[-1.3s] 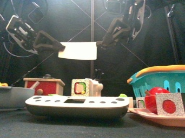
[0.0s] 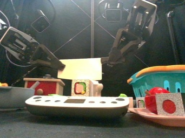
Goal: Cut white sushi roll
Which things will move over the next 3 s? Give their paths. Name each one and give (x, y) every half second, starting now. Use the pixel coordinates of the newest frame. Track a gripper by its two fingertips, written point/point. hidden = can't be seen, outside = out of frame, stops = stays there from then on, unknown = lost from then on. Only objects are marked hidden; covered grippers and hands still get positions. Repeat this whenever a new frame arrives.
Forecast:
toy cleaver with white blade: (86, 68) (86, 70) (86, 72) (86, 78) (85, 81) (84, 82) (83, 84)
white sushi roll piece: (82, 88) (82, 88) (82, 88) (81, 88) (80, 88) (79, 87) (78, 87)
left gripper: (66, 66)/(64, 69) (66, 68)/(64, 71) (65, 70)/(63, 74) (66, 75)/(63, 79) (64, 78)/(61, 81) (62, 79)/(59, 83) (60, 81)/(57, 85)
right gripper: (108, 63)/(111, 65) (108, 66)/(112, 67) (108, 68)/(112, 70) (109, 77)/(113, 78) (109, 79)/(112, 80) (108, 78)/(112, 80) (107, 78)/(111, 80)

